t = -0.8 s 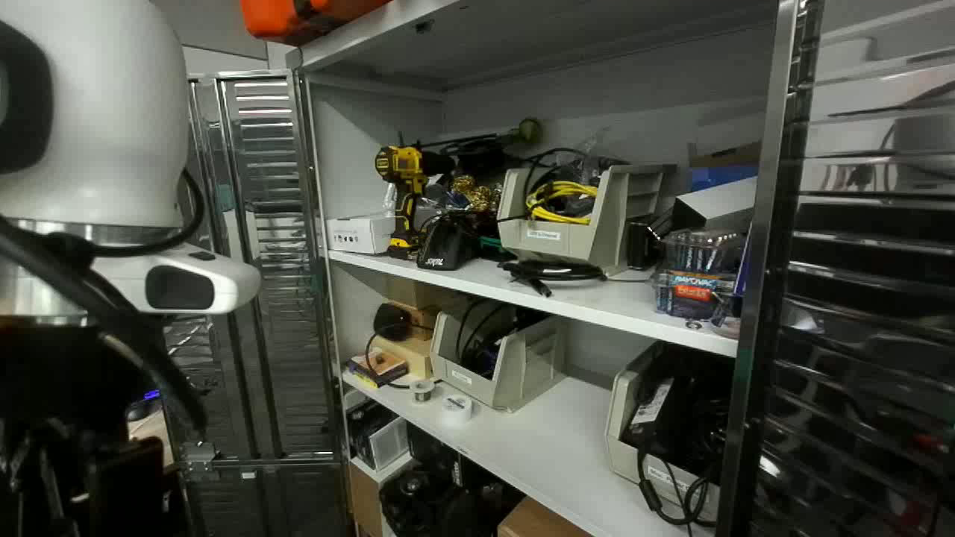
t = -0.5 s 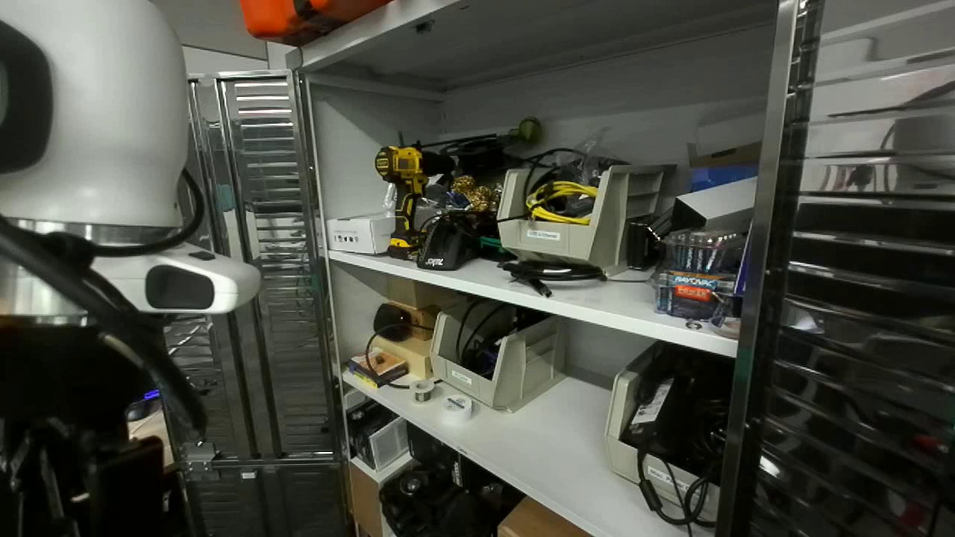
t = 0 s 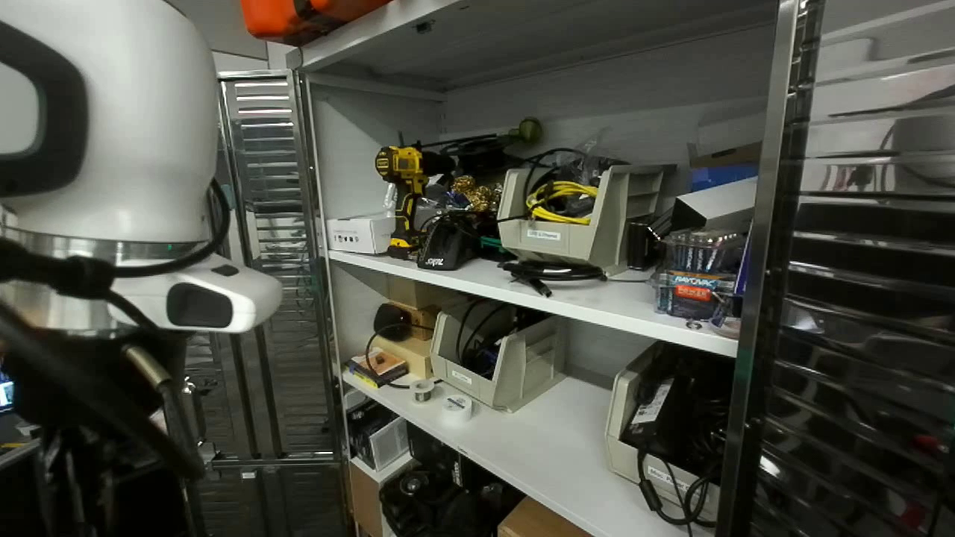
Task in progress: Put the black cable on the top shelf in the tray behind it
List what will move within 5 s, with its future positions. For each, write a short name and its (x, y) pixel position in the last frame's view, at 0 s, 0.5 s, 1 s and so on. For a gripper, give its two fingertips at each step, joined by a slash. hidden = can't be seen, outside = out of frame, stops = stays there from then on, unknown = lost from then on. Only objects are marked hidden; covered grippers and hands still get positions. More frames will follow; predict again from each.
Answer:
black coiled cable: (549, 273) (549, 273) (549, 273) (549, 273) (549, 273) (549, 273) (544, 274) (521, 277) (501, 262) (500, 234) (522, 203)
gripper: outside/(79, 534) (306, 463)/(271, 406) (437, 365)/(406, 329) (532, 298)/(507, 267) (564, 282)/(544, 254) (569, 291)/(552, 270) (557, 295)/(551, 290) (542, 297)/(537, 294) (523, 278)/(519, 274) (511, 255)/(508, 249) (510, 211)/(508, 203)

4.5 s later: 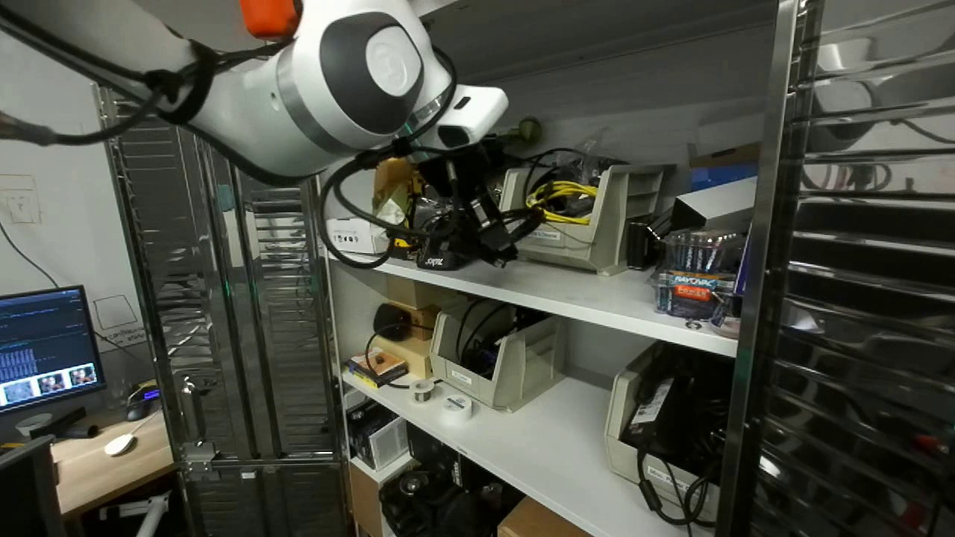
black coiled cable: (498, 236) (521, 205) (543, 175) (564, 147) (569, 157) (574, 168) stops
gripper: (513, 256)/(510, 250) (509, 215)/(506, 207) (532, 179)/(529, 171) (569, 174)/(567, 167) (588, 175)/(587, 168) (586, 188)/(585, 181) (580, 202)/(574, 180) (600, 184)/(584, 156) (577, 196)/(551, 176) (502, 261)/(477, 241) (359, 301)/(341, 278)

